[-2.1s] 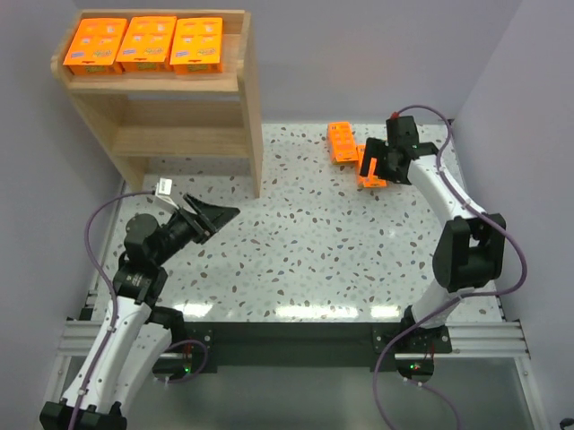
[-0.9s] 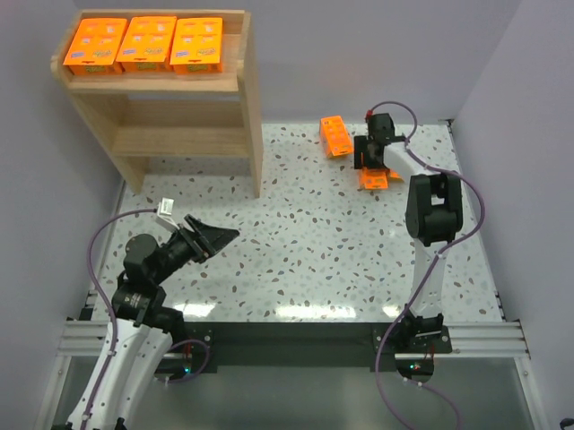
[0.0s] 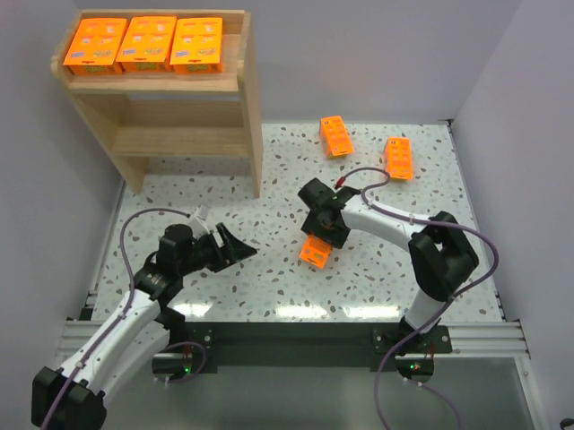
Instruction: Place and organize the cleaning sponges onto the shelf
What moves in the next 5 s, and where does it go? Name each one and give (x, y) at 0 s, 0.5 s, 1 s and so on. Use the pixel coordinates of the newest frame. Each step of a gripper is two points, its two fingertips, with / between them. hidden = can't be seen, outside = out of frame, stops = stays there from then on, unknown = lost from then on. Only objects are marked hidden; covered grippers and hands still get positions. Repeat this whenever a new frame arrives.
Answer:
orange sponge box: (321, 245) (301, 244) (297, 238) (297, 238) (302, 237) (282, 224) (214, 192) (193, 148) (212, 122) (227, 121) (231, 121)
robot's left gripper: (241, 257)/(255, 250) (257, 259)/(271, 252) (268, 259)/(282, 251) (269, 262)/(282, 253) (285, 250)/(285, 250) (270, 241)/(270, 241) (210, 211)/(210, 211) (202, 164)/(203, 164) (206, 131)/(206, 131) (220, 137)/(220, 137) (228, 136)/(228, 136)
robot's right gripper: (311, 234)/(332, 244) (294, 231)/(315, 249) (288, 223)/(314, 242) (315, 244)/(343, 259) (327, 254)/(352, 266) (334, 254)/(361, 266) (336, 244)/(363, 256) (331, 235)/(358, 245) stops

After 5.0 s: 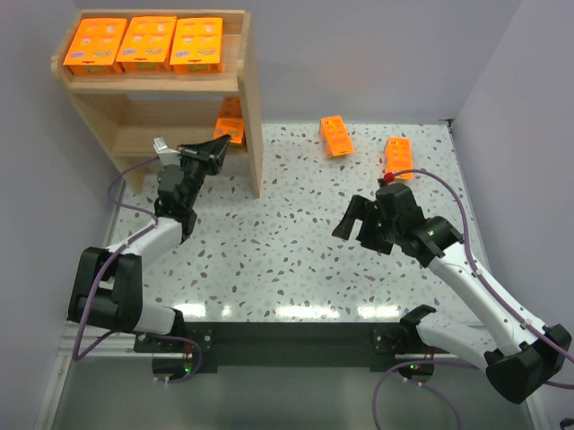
orange sponge box: (398, 159) (398, 159) hidden (398, 158) (395, 154) (395, 155) (394, 159) (356, 188) (316, 225) (291, 233) (286, 238)
robot's left gripper: (228, 136)/(228, 136) (233, 148)/(230, 137) (220, 157)/(222, 143) (216, 209)/(224, 200) (217, 208)/(227, 199) (219, 209)/(229, 200) (223, 216)/(233, 207) (233, 237)/(245, 228) (239, 256)/(252, 246) (258, 263)/(273, 251) (265, 249)/(273, 242)
robot's right gripper: (334, 233)/(361, 242) (333, 230)/(362, 240) (357, 181)/(388, 193) (395, 161)/(424, 165) (387, 150)/(413, 157) (384, 144)/(409, 150) (388, 158)/(401, 162) (349, 185)/(364, 191) (303, 223)/(319, 232) (280, 227)/(295, 238) (270, 232)/(286, 241)

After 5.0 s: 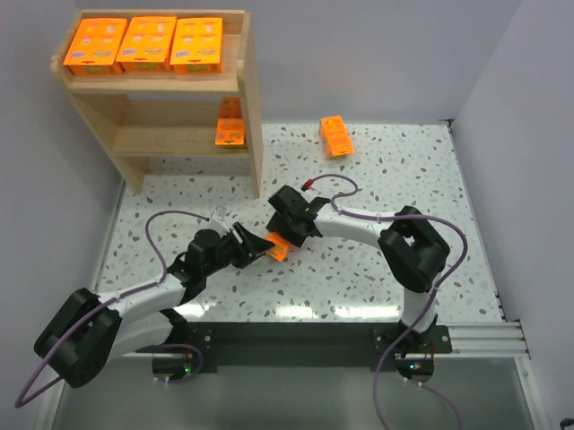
orange sponge box: (285, 238) (284, 240) (283, 247) (251, 235) (175, 181) (198, 143) (181, 116) (193, 133) (198, 122) (205, 120) (207, 117)
robot's left gripper: (265, 250)/(273, 243) (270, 249)/(270, 249) (264, 259)/(264, 259) (241, 248)/(241, 248) (162, 208)/(162, 208) (198, 160)/(198, 160) (174, 140)/(174, 140) (184, 156)/(184, 156) (187, 140)/(187, 140) (194, 135)/(194, 135) (201, 138)/(199, 126)
robot's right gripper: (270, 232)/(286, 241) (270, 233)/(287, 242) (270, 236)/(296, 250) (343, 198)/(365, 220) (349, 204)/(373, 223) (348, 203)/(373, 220) (351, 203)/(375, 220) (351, 209)/(375, 226) (351, 210)/(374, 227) (351, 208)/(374, 225) (350, 197)/(373, 211)

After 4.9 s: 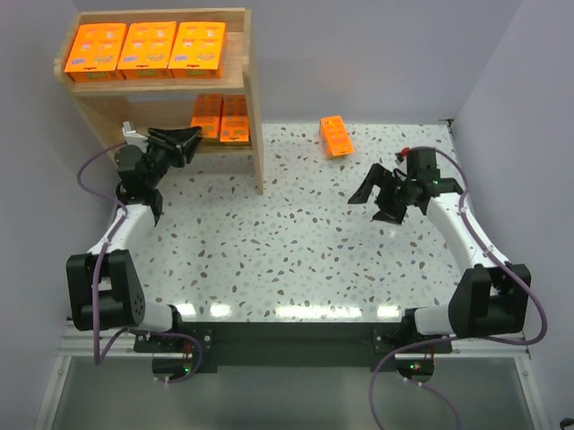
orange sponge box: (336, 137) (336, 137) (336, 137) (336, 137) (329, 138) (317, 183) (294, 225) (283, 241) (281, 243) (277, 243) (254, 242)
robot's left gripper: (200, 136)/(199, 128) (194, 153)/(196, 135) (191, 207)/(202, 195) (187, 235)/(202, 220) (191, 239)/(206, 225) (199, 249)/(215, 234) (201, 254)/(217, 240) (204, 259)/(219, 244) (212, 256)/(222, 246) (223, 263)/(237, 252) (224, 266)/(237, 252)
robot's right gripper: (350, 201)/(373, 216) (356, 146)/(383, 154) (329, 141)/(355, 137) (325, 149)/(350, 145) (322, 153)/(340, 150) (317, 196)/(338, 192) (289, 255)/(310, 249) (273, 255)/(301, 245) (333, 242)/(333, 242) (291, 255)/(292, 255) (258, 261)/(259, 261)

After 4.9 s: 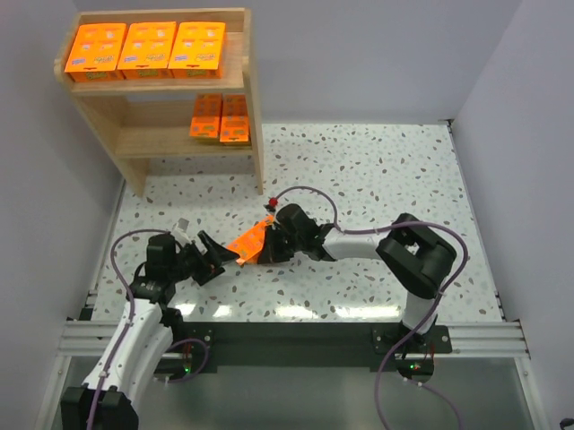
orange sponge box: (254, 242) (258, 240) (234, 215) (179, 191) (139, 159) (151, 131) (164, 125) (173, 122) (178, 118) stops
robot's left gripper: (224, 269)/(238, 255) (232, 256)/(240, 247) (237, 246)/(237, 246) (167, 209)/(167, 209) (151, 172)/(151, 172) (144, 141)/(144, 141) (161, 140)/(161, 140) (168, 134)/(168, 134) (173, 139)/(169, 126) (161, 151)/(156, 125) (158, 187)/(171, 162)
robot's right gripper: (259, 261)/(259, 261) (268, 268)/(269, 268) (288, 260)/(288, 260) (325, 246)/(325, 246) (326, 240)/(326, 240) (330, 241)/(330, 241) (332, 244)/(332, 244) (333, 246)/(333, 246) (334, 246)/(334, 246) (332, 246)/(335, 246) (322, 246)/(348, 241)

